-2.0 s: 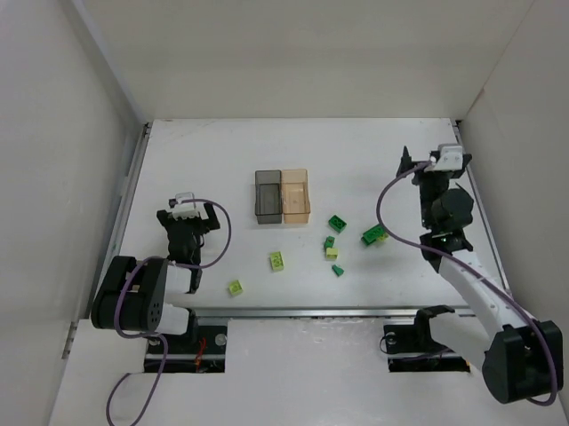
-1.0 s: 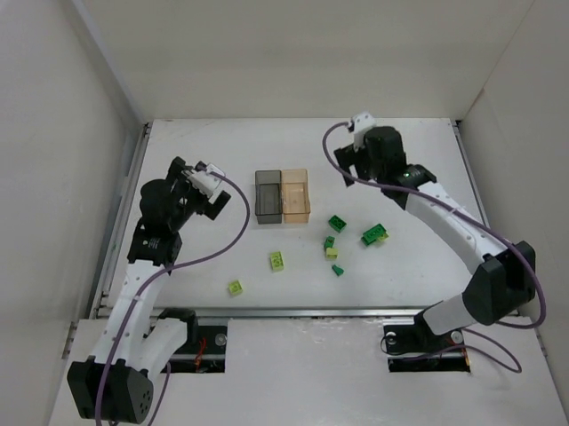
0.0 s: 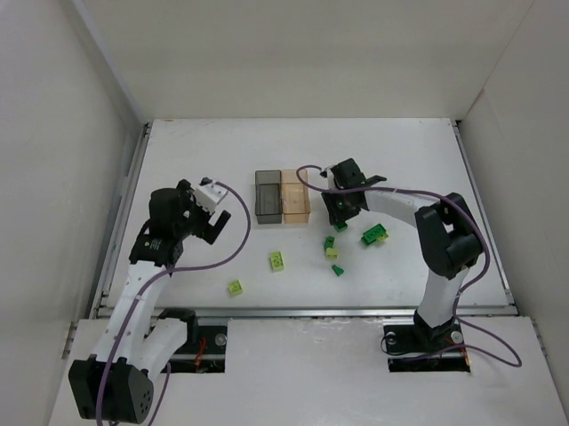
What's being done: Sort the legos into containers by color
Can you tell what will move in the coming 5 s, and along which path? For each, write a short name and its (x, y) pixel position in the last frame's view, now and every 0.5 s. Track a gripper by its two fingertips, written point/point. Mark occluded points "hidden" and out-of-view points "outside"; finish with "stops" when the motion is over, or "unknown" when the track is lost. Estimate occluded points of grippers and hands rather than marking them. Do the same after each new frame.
dark green sloped brick: (340, 225) hidden (294, 209) (302, 206) stops
small lime brick: (235, 288) (235, 288) (235, 288) (213, 312) (213, 314) (213, 314) (213, 314) (213, 314) (213, 314) (212, 314) (211, 306)
robot's left gripper: (194, 200)/(221, 221) (229, 240)/(234, 273) (243, 253)/(243, 286) (241, 261)/(241, 293) (239, 250)/(242, 284) (208, 225)/(231, 250) (182, 219)/(214, 235) (141, 241)/(179, 246) (127, 257)/(166, 255) stops
robot's right gripper: (332, 222)/(339, 219) (321, 185)/(330, 183) (287, 193)/(307, 190) (286, 178)/(309, 173) (288, 189)/(311, 182) (282, 208)/(301, 197) (277, 220)/(294, 206) (257, 300)/(263, 281) (222, 321)/(225, 308) (213, 321)/(217, 307) (211, 317)/(213, 310)

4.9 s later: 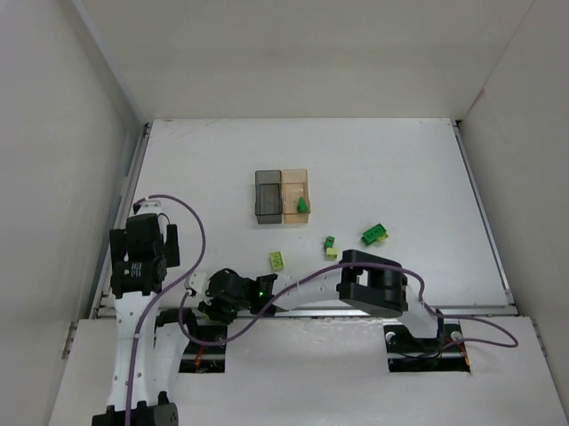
small lime brick: (212, 314) (209, 279) hidden hidden (274, 185) stops
robot's left gripper: (124, 259)/(163, 255) (122, 242)/(163, 238) (127, 189)/(167, 191) (188, 199)/(213, 222) (264, 213)/(260, 248) (297, 237)/(273, 258) (291, 247)/(266, 262) (292, 250)/(266, 270) (288, 255)/(277, 279) (288, 257)/(286, 266) (273, 178)/(280, 186)
robot's right gripper: (211, 317)/(213, 310) (206, 279)/(210, 272) (257, 173)/(263, 171) (253, 193)/(274, 188) (294, 168)/(319, 167) (323, 197)/(347, 194) (325, 200)/(348, 195) (324, 200)/(348, 195) (324, 204)/(348, 199) (324, 206)/(347, 201) (343, 188)/(368, 189)

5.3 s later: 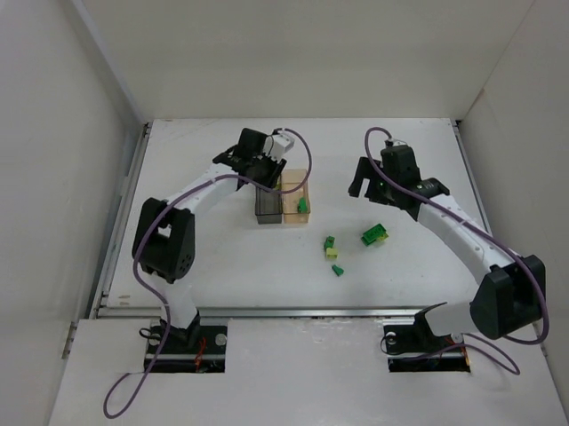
small lime brick: (332, 254) (332, 254) (332, 254) (332, 254) (330, 249) hidden hidden (265, 210) stops
dark green square brick: (329, 242) (329, 242) (329, 242) hidden hidden (329, 243) (329, 243) (329, 243) (328, 245) (295, 291) (228, 373)
tiny dark green brick: (338, 270) (338, 270) (338, 270) (338, 270) (338, 270) (338, 270) (338, 270) (338, 270) (338, 270) (426, 337) (547, 423)
robot's left gripper: (268, 179)/(275, 184) (260, 173)/(278, 185) (221, 158)/(247, 164) (208, 172)/(235, 173) (209, 173)/(237, 174) (197, 183)/(232, 182) (193, 183)/(228, 182) (191, 181)/(225, 180) (187, 196)/(221, 195) (183, 199)/(217, 195) (188, 199)/(220, 196)
robot's right gripper: (351, 189)/(378, 195) (356, 210)/(380, 215) (322, 243)/(346, 240) (321, 250)/(337, 248) (326, 252)/(336, 250) (274, 193)/(283, 190) (259, 198)/(280, 189) (297, 193)/(323, 190) (319, 231)/(340, 231) (326, 239)/(326, 239) (321, 219)/(327, 217)

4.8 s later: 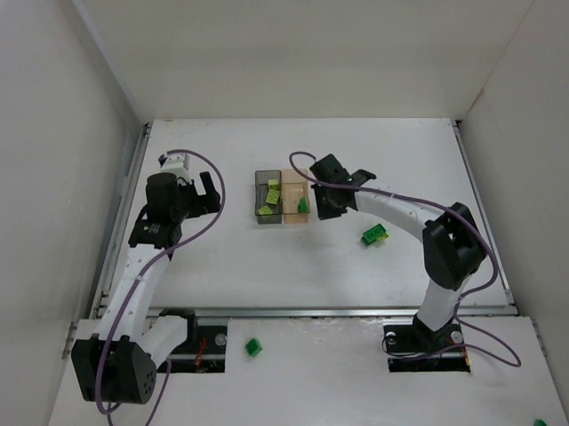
dark green square brick: (253, 347) (216, 384) (214, 385) (214, 385) (214, 385) (214, 385) (214, 385) (214, 385) (214, 385) (214, 385) hidden
robot's left gripper: (186, 199)/(219, 195) (191, 198)/(223, 198) (192, 198)/(224, 200) (193, 199)/(225, 201) (193, 200)/(225, 203) (193, 201)/(225, 203) (184, 195)/(217, 195) (167, 190)/(200, 188) (163, 188)/(197, 188) (160, 193)/(195, 195) (160, 193)/(195, 194)
robot's right gripper: (322, 217)/(323, 217) (318, 218)/(326, 216) (315, 222)/(331, 219) (315, 221)/(332, 218) (315, 222)/(333, 219) (312, 226)/(330, 221) (276, 278)/(286, 263) (257, 329)/(263, 309) (248, 374)/(251, 351) (226, 390)/(231, 359) (210, 407)/(218, 376)

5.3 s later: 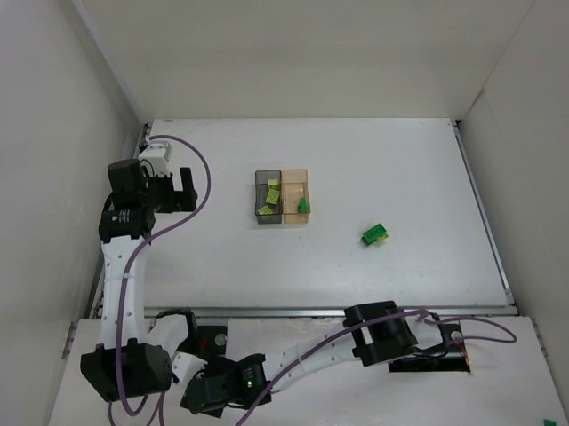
robot's left gripper: (161, 193)/(196, 194) (160, 192)/(195, 194) (159, 190)/(195, 192) (161, 173)/(194, 185) (198, 167)/(222, 183) (203, 156)/(226, 172) (221, 152)/(242, 172) (236, 147)/(258, 174) (258, 171)/(278, 198) (261, 181)/(282, 206) (258, 183)/(280, 207)
robot's right gripper: (204, 399)/(214, 370) (215, 386)/(219, 374) (224, 352)/(230, 340) (267, 204)/(278, 200) (284, 186)/(293, 185) (280, 182)/(307, 179) (354, 190)/(382, 198) (358, 210)/(386, 219) (366, 214)/(393, 225) (364, 225)/(389, 235) (364, 224)/(379, 230)

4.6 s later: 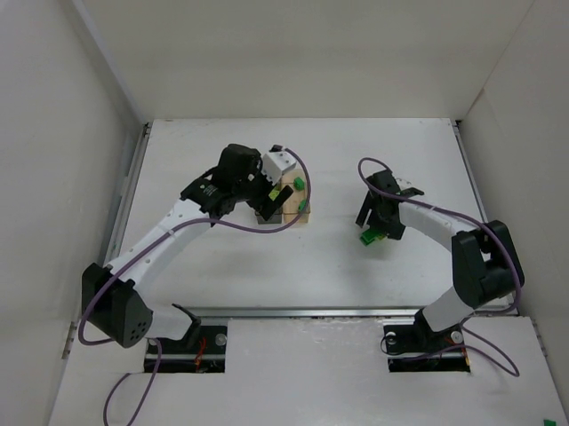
green and lime brick stack: (373, 234) (365, 233) (356, 223) (356, 223) (354, 223) (347, 222) (334, 201) (322, 180) (319, 163) (316, 159) (313, 157)
robot's left gripper: (261, 180)/(282, 205) (258, 184)/(279, 209) (257, 185)/(279, 209) (257, 185)/(279, 210) (256, 185)/(278, 210) (256, 185)/(277, 210) (271, 170)/(290, 200) (309, 173)/(320, 195) (310, 166)/(319, 182) (308, 162)/(321, 172) (309, 163)/(312, 165)
robot's right gripper: (364, 226)/(388, 235) (363, 224)/(378, 229) (337, 208)/(361, 209) (343, 214)/(363, 218) (347, 212)/(365, 218) (347, 214)/(357, 217) (319, 173)/(328, 172) (315, 173)/(323, 168) (315, 158)/(323, 153) (314, 153)/(322, 151) (314, 150)/(323, 149)

